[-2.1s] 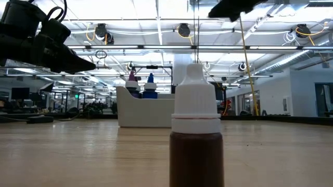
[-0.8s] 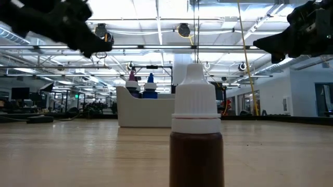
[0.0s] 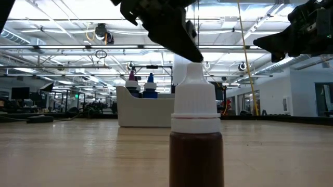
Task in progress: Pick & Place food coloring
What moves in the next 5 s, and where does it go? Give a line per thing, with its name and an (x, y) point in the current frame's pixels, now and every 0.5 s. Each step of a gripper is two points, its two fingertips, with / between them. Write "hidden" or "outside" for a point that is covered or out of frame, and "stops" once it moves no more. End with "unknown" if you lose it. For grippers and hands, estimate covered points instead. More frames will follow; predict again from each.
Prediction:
brown food coloring bottle: (196, 131) (196, 131) (196, 131) (196, 131) (196, 131) (196, 131) (196, 131) (196, 131) (187, 94) (172, 32) hidden
robot's left gripper: (202, 61)/(201, 60) (202, 78)/(187, 77) (207, 49)/(185, 42) (196, 15)/outside outside (249, 36)/outside (232, 108)/(166, 105) (216, 128)/(152, 134) (236, 136)/(179, 142) (220, 131)/(197, 132) outside
robot's right gripper: (257, 44)/(257, 45) (259, 44)/(259, 44) (259, 45)/(259, 45) (257, 50)/(257, 50) stops

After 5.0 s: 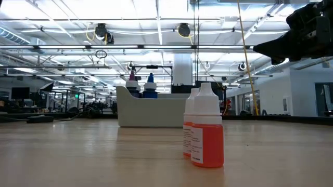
brown food coloring bottle: hidden (200, 58) (187, 87) (183, 92) hidden hidden hidden hidden hidden hidden hidden
white plastic bin: (160, 109) (160, 109) (160, 109) (160, 109) (165, 109) stops
robot's left gripper: outside (206, 58)/(205, 57) (192, 86)/(191, 86) (188, 92)/(187, 93) (189, 107)/(188, 108) (195, 94)/(195, 95) (183, 65)/(177, 63) (206, 33)/(198, 26) (221, 83)/(203, 80) (217, 104)/(191, 106) (218, 110)/(196, 113)

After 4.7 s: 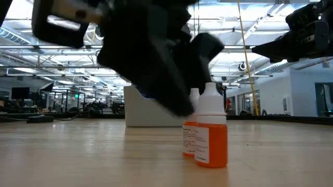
orange food coloring bottle: (195, 125) (195, 125) (195, 88) (194, 51) (194, 14) hidden hidden hidden hidden hidden hidden
robot's left gripper: (219, 110)/(192, 112) (216, 111)/(198, 113) (213, 111)/(205, 111) (223, 49)/(218, 49) (202, 6)/(200, 3) (195, 76)/(195, 76) (198, 95)/(198, 96) (197, 101)/(198, 102) (197, 96)/(196, 98) (172, 24)/(170, 22) (123, 64)/(123, 64)
robot's right gripper: (256, 53)/(256, 53) (256, 53)/(256, 53) (256, 53)/(256, 53) (256, 53)/(256, 53) (256, 53)/(256, 53) (255, 51)/(255, 51) (255, 52)/(255, 52) (255, 52)/(255, 52) (255, 52)/(255, 52) (256, 47)/(256, 47) (259, 32)/(259, 32)

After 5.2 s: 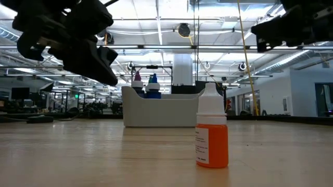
orange food coloring bottle: (212, 127) (212, 127) (212, 127) (212, 127) (212, 127) (212, 127) (191, 53) (185, 67) (185, 91) hidden hidden
robot's left gripper: (117, 84)/(117, 84) (109, 95)/(109, 95) (105, 93)/(104, 93) (107, 88)/(106, 88) (107, 88)/(104, 88) (108, 86)/(105, 87) stops
robot's right gripper: (253, 21)/(253, 21) (207, 20)/(207, 20) (219, 42)/(214, 44) (216, 51)/(182, 65) (208, 81)/(183, 85) (211, 98)/(198, 98) (193, 45)/(188, 47) (181, 45)/(182, 44) (183, 88)/(183, 87) (183, 92)/(184, 91) (183, 92)/(184, 91)

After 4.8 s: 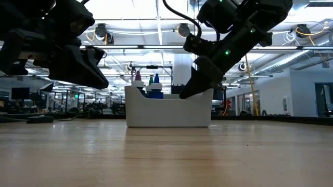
robot's left gripper: (109, 86)/(107, 87) (107, 95)/(105, 96) (108, 100)/(107, 100) (105, 103)/(105, 103) (118, 100)/(119, 100) (123, 101)/(123, 101) (123, 103)/(123, 104) (119, 67)/(119, 67) outside outside outside
robot's right gripper: (183, 92)/(184, 91) (187, 78)/(188, 77) (222, 65)/(222, 65) (243, 88)/(243, 88) (226, 99)/(226, 99) (209, 102)/(209, 102) (207, 107)/(207, 107) (222, 64)/(222, 64) (251, 7)/(251, 7) outside (267, 9)/(267, 9)

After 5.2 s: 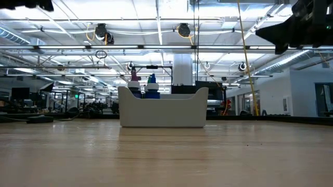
robot's left gripper: outside (77, 30)/(77, 30) (82, 49)/(82, 49) (85, 48)/(84, 48) stops
robot's right gripper: (260, 22)/(260, 22) (257, 36)/(257, 36) (256, 44)/(256, 44) (256, 50)/(256, 50) stops

